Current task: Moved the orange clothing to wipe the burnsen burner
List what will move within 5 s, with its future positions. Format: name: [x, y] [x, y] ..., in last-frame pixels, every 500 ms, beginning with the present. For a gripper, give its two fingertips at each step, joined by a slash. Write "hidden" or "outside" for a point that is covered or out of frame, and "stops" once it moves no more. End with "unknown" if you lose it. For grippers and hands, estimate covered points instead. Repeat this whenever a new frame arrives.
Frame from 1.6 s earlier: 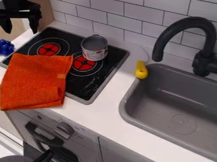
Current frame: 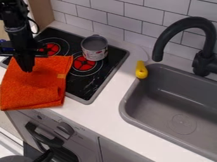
orange cloth: [36, 82] [36, 82] [35, 80] [36, 76] [38, 70] [41, 62] [44, 55] [47, 54] [48, 53] [48, 51] [48, 49]
black robot gripper: [26, 71]/[30, 72] [25, 74]/[29, 75] [27, 71]/[31, 71] [30, 67]/[34, 67] [33, 62]/[38, 61] [38, 55]/[42, 55] [42, 48]/[46, 48] [46, 47]/[50, 47] [47, 44]/[51, 43] [44, 36]/[48, 36] [41, 29]/[45, 29]

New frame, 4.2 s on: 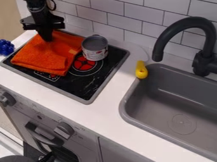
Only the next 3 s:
orange cloth: [48, 53] [48, 51] [48, 48] [47, 48] [47, 48] [48, 49] [48, 51]
black robot gripper: [46, 42]/[50, 41] [42, 33]/[47, 32] [40, 28]/[45, 28] [36, 28]/[42, 28] [29, 33]/[39, 33] [16, 45]/[35, 44] [4, 57]/[32, 56]

